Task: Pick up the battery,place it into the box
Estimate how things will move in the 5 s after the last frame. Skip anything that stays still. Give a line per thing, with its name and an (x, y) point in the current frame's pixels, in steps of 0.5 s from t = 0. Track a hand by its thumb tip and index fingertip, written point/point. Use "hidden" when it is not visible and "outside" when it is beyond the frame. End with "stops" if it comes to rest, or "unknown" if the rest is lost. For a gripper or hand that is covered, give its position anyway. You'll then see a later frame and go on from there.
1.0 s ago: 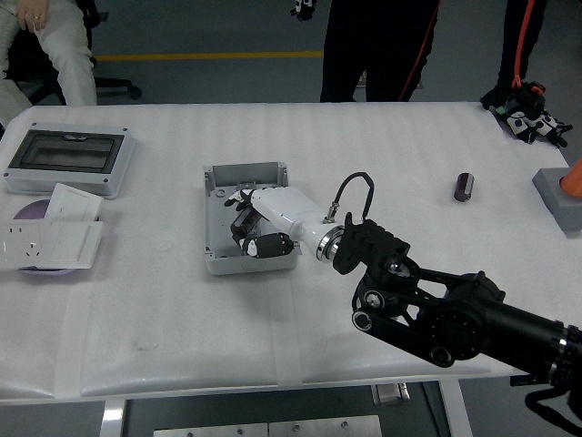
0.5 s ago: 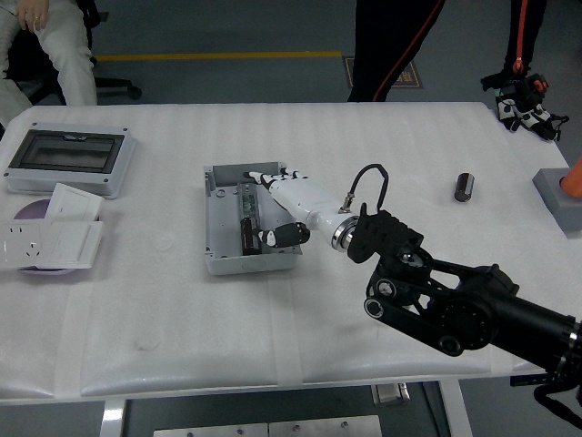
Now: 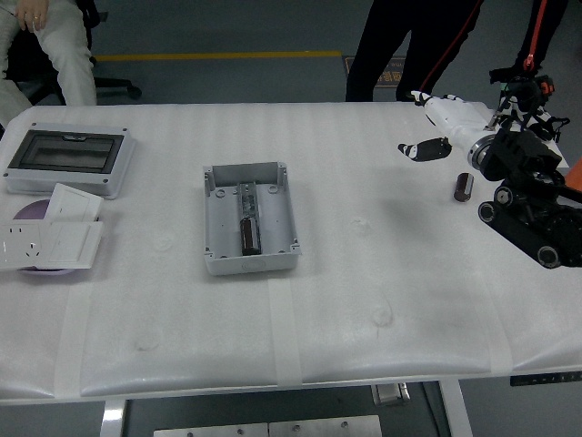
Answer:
dark cylindrical battery: (464, 187) (464, 187) (464, 187) (464, 187) (464, 187) (446, 184) (360, 171) (263, 200) (227, 240) (223, 231) (222, 232)
white robot hand: (398, 147)/(411, 93) (468, 187)/(476, 143) (456, 205)/(469, 162) (451, 206)/(467, 165) (452, 204)/(467, 171) (436, 197)/(449, 168) (352, 187)/(361, 154) (259, 220)/(258, 181) (237, 239)/(236, 175) (311, 189)/(327, 130) (399, 168)/(430, 119)
gloved human hand on the right: (502, 123)/(522, 130) (501, 126)/(543, 138) (502, 126)/(544, 139) (502, 126)/(545, 139) (503, 125)/(545, 139) (504, 125)/(545, 139) (505, 125)/(545, 140) (505, 125)/(545, 140) (505, 125)/(545, 141) (483, 116)/(513, 130) (369, 87)/(374, 106)

